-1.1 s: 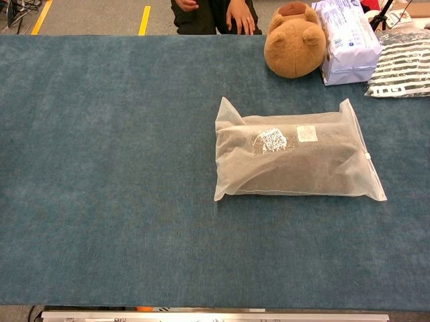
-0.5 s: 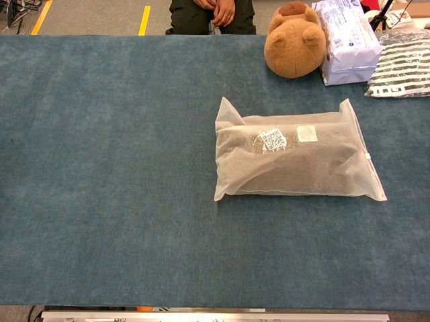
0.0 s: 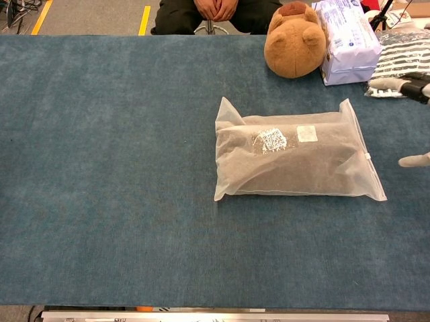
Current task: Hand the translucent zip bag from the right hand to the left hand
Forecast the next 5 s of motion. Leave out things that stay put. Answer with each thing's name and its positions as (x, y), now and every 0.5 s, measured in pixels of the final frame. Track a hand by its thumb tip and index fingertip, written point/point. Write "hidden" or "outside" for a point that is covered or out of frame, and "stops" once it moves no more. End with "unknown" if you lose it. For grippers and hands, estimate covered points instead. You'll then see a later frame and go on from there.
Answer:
translucent zip bag: (296, 154) (296, 155) (295, 155) (288, 154) (288, 142) (274, 120) (233, 99) (199, 101) (185, 113) (167, 105) (151, 103)
right robot hand: (400, 162)/(370, 83) (356, 171)/(327, 108) (339, 178)/(307, 123) (330, 170)/(303, 125) (328, 156)/(312, 115) (312, 130)/(298, 85) (276, 108)/(261, 61) (242, 108)/(223, 62) (228, 118)/(201, 72) (209, 108)/(181, 61) (186, 101)/(159, 55)
left robot hand: outside outside outside outside outside outside (20, 95)/(42, 54) (38, 85)/(66, 51) (43, 94)/(72, 66) (47, 102)/(75, 79) (54, 104)/(79, 85)
human hand on the left: (217, 7)/(215, 16) (211, 9)/(209, 20) (213, 12)/(211, 23) (214, 12)/(213, 23) (213, 10)/(211, 21) (209, 10)/(207, 21) (206, 10)/(204, 20) (210, 11)/(209, 21) (213, 10)/(211, 20) (212, 9)/(210, 19) outside
human hand on the right: (219, 8)/(215, 19) (213, 11)/(209, 23) (216, 13)/(213, 26) (216, 13)/(214, 26) (215, 12)/(211, 24) (212, 13)/(208, 25) (210, 12)/(205, 25) (213, 13)/(208, 26) (215, 11)/(211, 24) (215, 9)/(212, 22) outside

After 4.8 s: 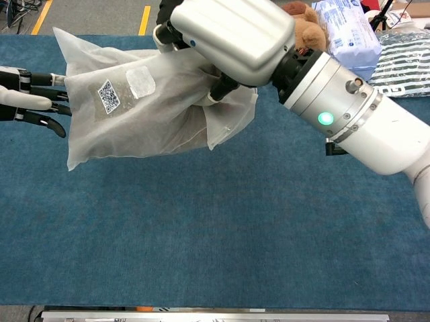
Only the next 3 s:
translucent zip bag: (157, 101) (144, 106) (133, 106) (119, 98) (100, 104) (87, 109) (86, 105)
right robot hand: (195, 103)/(167, 55) (173, 99)/(147, 56) (167, 98)/(146, 52) (178, 92)/(148, 49) (202, 98)/(154, 27) (254, 104)/(196, 8) (303, 103)/(254, 10)
left robot hand: (51, 104)/(78, 82) (58, 105)/(81, 90) (58, 96)/(71, 87) (45, 85)/(56, 81) (38, 78)/(47, 76) (33, 71)/(41, 71) (28, 64)/(37, 66)

